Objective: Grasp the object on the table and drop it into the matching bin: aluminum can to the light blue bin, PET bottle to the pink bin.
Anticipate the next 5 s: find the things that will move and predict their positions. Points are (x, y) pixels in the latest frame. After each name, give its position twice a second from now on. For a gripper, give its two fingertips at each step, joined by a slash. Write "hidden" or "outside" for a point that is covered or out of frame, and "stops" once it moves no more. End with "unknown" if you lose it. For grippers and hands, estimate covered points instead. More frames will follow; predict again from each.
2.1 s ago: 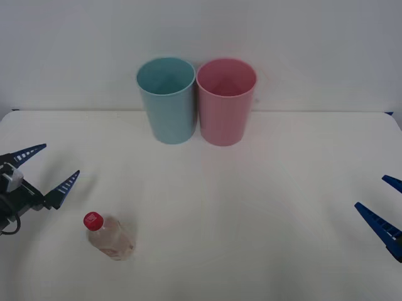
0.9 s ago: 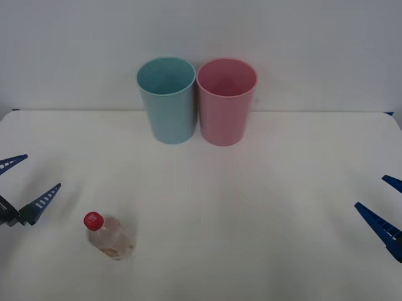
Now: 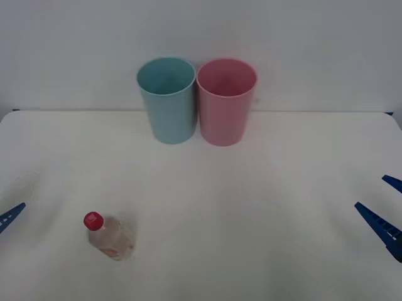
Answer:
PET bottle with red cap: (109, 237) (109, 237) (109, 237) (109, 237) (109, 237) (109, 237) (109, 237) (109, 237) (109, 237) (106, 234) (102, 227)
robot's left gripper: (23, 205)/outside (14, 224)/outside (4, 239)/outside (7, 251)/outside (37, 270)/(23, 233) (54, 276)/(41, 236) (81, 267)/(67, 229) (104, 255)/(89, 219) (125, 247)/(110, 213) (122, 235)/(113, 215) (115, 224)/(112, 218)

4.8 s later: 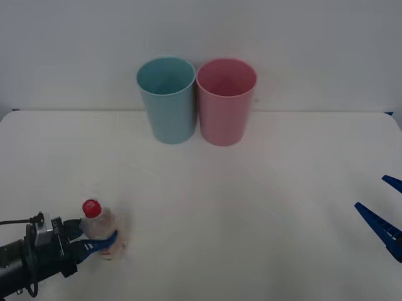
PET bottle with red cap: (103, 231) (100, 221) (84, 196) (72, 177) (73, 142) (90, 94) (137, 56) (189, 33) (222, 23) (238, 18) (237, 42)
robot's left gripper: (117, 227)/(114, 220) (115, 217)/(112, 211) (99, 188)/(95, 183) (84, 172)/(80, 167) (86, 133)/(81, 129) (102, 86)/(96, 83) (151, 41)/(145, 40) (205, 22)/(198, 20) (240, 12)/(233, 10) (248, 11)/(241, 9) (253, 16)/(239, 10)

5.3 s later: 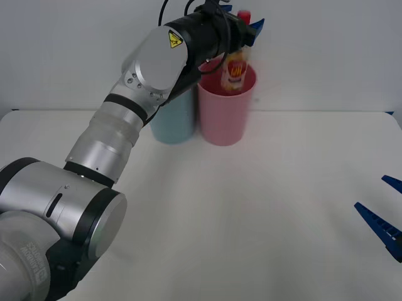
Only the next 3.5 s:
PET bottle with red cap: (237, 56) (223, 95) (220, 106) stops
robot's left gripper: (262, 20)/(232, 7) (254, 24)/(218, 12) (211, 43)/(177, 30) (136, 80)/(107, 60) (68, 129)/(42, 98) (21, 180)/outside outside outside

